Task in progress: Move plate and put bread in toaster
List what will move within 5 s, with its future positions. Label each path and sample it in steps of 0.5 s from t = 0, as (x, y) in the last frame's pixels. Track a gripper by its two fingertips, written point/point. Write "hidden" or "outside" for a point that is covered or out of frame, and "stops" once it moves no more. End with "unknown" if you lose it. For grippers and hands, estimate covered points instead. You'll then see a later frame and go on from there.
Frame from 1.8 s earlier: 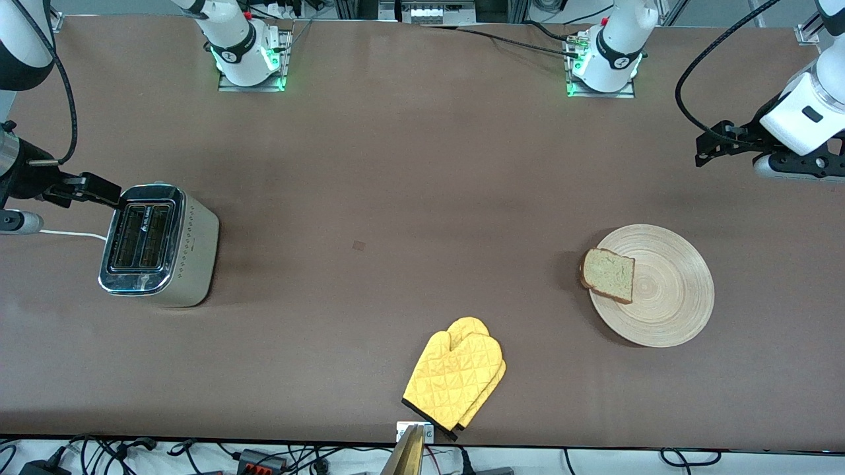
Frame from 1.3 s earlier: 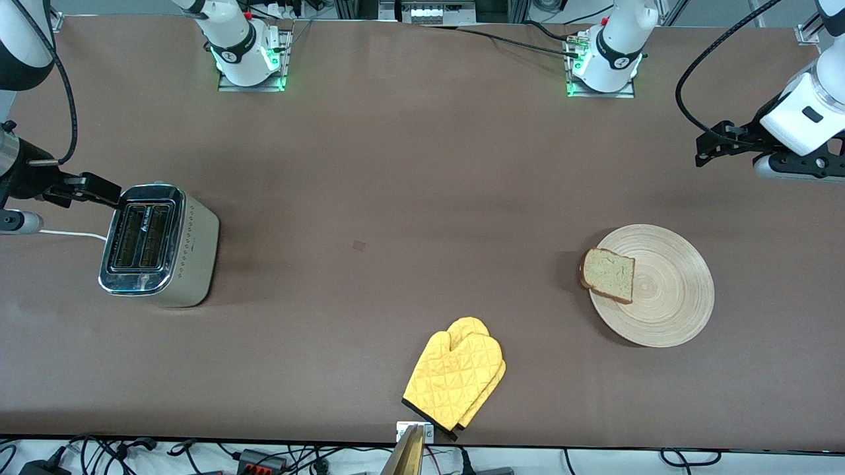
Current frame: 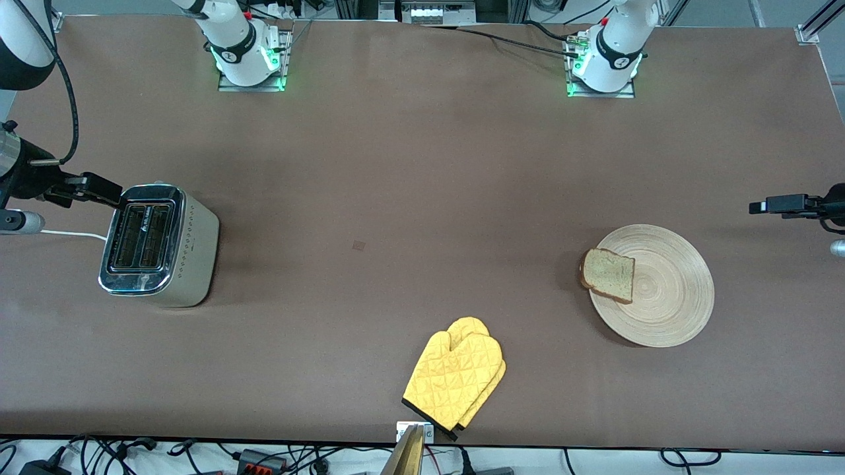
round wooden plate: (651, 285) (651, 285) (651, 285) (651, 285) (649, 282) (636, 277) (616, 273) (592, 269) (545, 267) (498, 266) (463, 261)
slice of bread: (609, 274) (609, 274) (609, 274) (609, 274) (606, 272) (592, 267) (574, 261) (551, 256) (503, 258) (455, 259) (421, 256)
robot's left gripper: (751, 209)/(780, 214) (733, 246)/(750, 253) (706, 270)/(718, 276) (695, 277)/(701, 281) (689, 274)/(690, 275) (687, 270)/(688, 271) (672, 264)/(673, 264) (637, 263)/(637, 264) (582, 265)/(582, 266) (538, 255)/(539, 256) (499, 248)/(500, 248)
robot's right gripper: (72, 202)/(122, 205) (72, 202)/(122, 205) (72, 202)/(122, 205) (68, 201)/(117, 204) (64, 199)/(114, 202) (54, 188)/(105, 191) (59, 186)/(109, 188) (61, 183)/(111, 185) (61, 183)/(112, 185) (76, 186)/(123, 187) (82, 189)/(127, 191)

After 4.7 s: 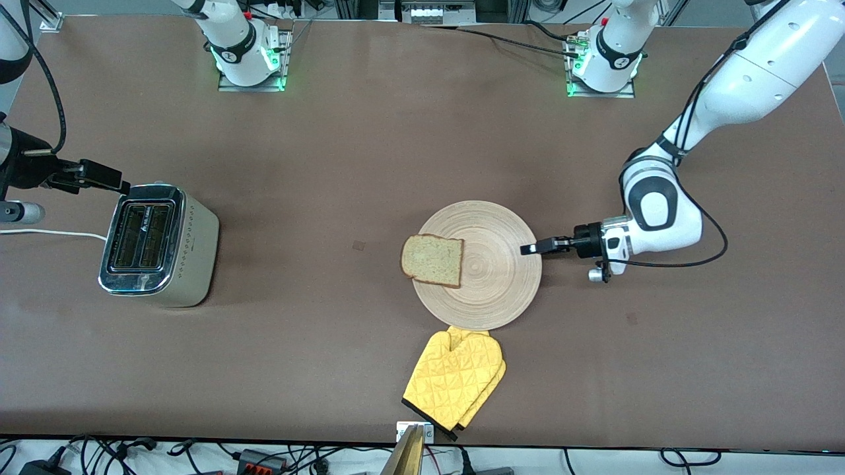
round wooden plate: (477, 265) (452, 257) (427, 248) (419, 242) stops
slice of bread: (433, 260) (410, 253) (387, 245) (379, 239) stops
robot's left gripper: (521, 251)/(523, 252) (475, 241)/(477, 241) (466, 234)/(468, 234) (459, 227)/(460, 228) (467, 235)/(478, 238) (507, 243)/(519, 259) (577, 249)/(589, 276) (612, 242)/(624, 273) (651, 225)/(669, 255) (675, 204)/(712, 228) (703, 175)/(754, 188)
robot's right gripper: (80, 188)/(126, 189) (83, 189)/(128, 191) (90, 193)/(135, 194) (108, 197)/(150, 197) (144, 208)/(180, 208) (179, 227)/(215, 225) (240, 241)/(270, 243) (288, 244)/(313, 250) (318, 240)/(340, 249) (332, 236)/(352, 244) (344, 231)/(367, 234)

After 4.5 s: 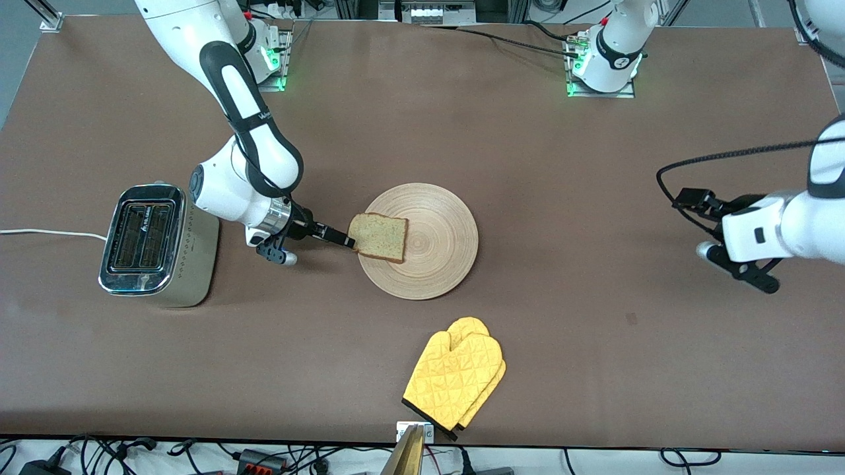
slice of bread: (378, 237) (378, 237) (378, 237) (378, 237) (378, 237) (378, 237) (378, 237) (378, 237) (373, 239) (343, 236) (267, 222)
robot's left gripper: (676, 202)/(714, 225) (704, 175)/(755, 187) (720, 173)/(774, 173) stops
robot's right gripper: (332, 236)/(353, 244) (344, 231)/(367, 234) (341, 233)/(365, 234) (344, 234)/(364, 235) (346, 234)/(363, 235) (348, 235)/(362, 235) (352, 235)/(361, 236) (356, 236)/(359, 236) (357, 237)/(360, 237) (335, 235)/(337, 235) (235, 218)/(238, 218)

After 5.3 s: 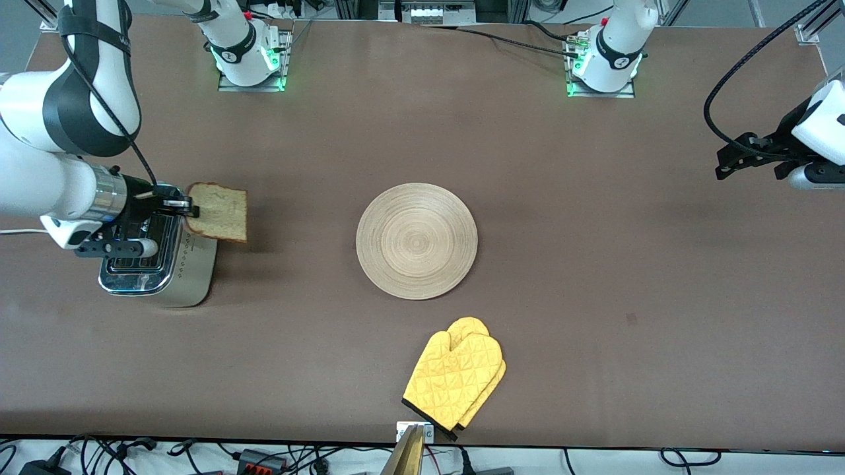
slice of bread: (218, 212) (155, 209) (122, 206) (118, 216) (135, 232) (139, 238) (148, 233) stops
robot's right gripper: (194, 211)/(197, 211) (129, 207)/(133, 207) (92, 203)/(97, 203) (88, 216)/(93, 216) (110, 228)/(114, 228) (117, 240)/(121, 240) (113, 242)/(133, 242) (97, 240)/(143, 240) (87, 232)/(134, 231) (66, 219)/(116, 217) (60, 209)/(110, 205)

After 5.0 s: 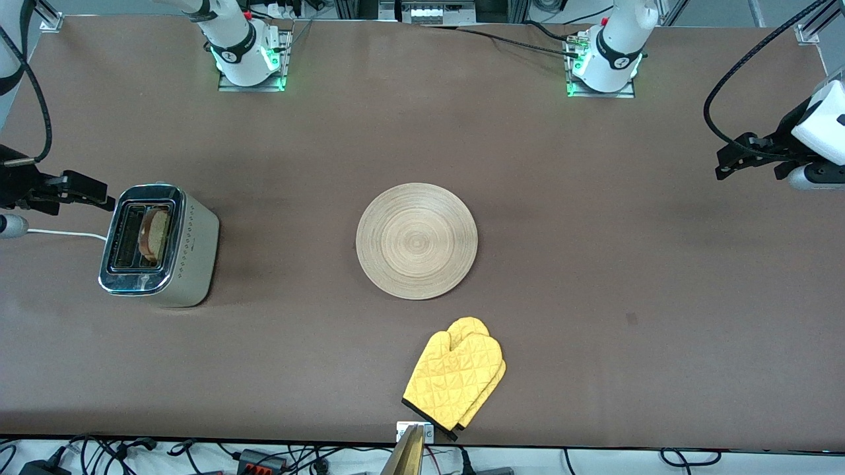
robot's right gripper: (60, 209)/(110, 205) (30, 204)/(82, 196) (19, 189)/(70, 181) (27, 180)/(79, 172) (24, 180)/(76, 172) (16, 178)/(70, 174) (19, 179)/(72, 174) (17, 198)/(72, 194) (9, 212)/(68, 207) (11, 203)/(68, 200) (9, 190)/(65, 189)

